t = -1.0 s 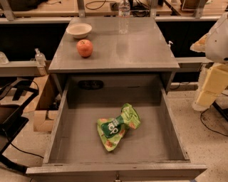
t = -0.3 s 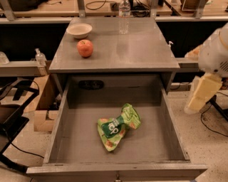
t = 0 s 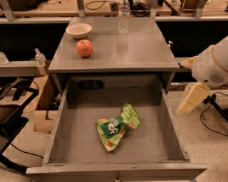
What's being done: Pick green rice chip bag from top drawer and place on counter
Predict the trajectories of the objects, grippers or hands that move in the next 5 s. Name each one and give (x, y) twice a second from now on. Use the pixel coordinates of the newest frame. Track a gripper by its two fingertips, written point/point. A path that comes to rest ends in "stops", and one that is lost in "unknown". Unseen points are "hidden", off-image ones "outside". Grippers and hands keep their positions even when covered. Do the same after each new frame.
green rice chip bag: (119, 126) (119, 126) (119, 126) (119, 126) (119, 126) (119, 126) (119, 126) (118, 126) (114, 127) (114, 127) (114, 124)
robot gripper: (180, 113)/(181, 63) (174, 112)/(178, 64) (172, 113)/(177, 64) (155, 124)/(155, 81) (138, 136)/(134, 97) (137, 137)/(132, 98) (133, 135)/(126, 99) (128, 131)/(121, 104) (125, 128)/(119, 110) (124, 128)/(119, 112) (124, 124)/(120, 109)

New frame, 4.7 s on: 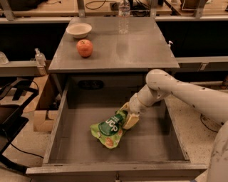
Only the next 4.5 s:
green rice chip bag: (114, 127) (114, 122) (118, 111) (124, 96) (130, 76) (138, 57) (147, 44) (147, 44) (144, 47) (141, 50)
robot gripper: (124, 128)/(119, 112) (125, 122)/(120, 107) (129, 111)/(125, 96) (136, 96)/(132, 80) (142, 77)/(140, 62) (147, 60)/(147, 47) (155, 48)/(156, 37) (154, 48)/(156, 38) (151, 51)/(153, 42) (149, 54)/(151, 45)

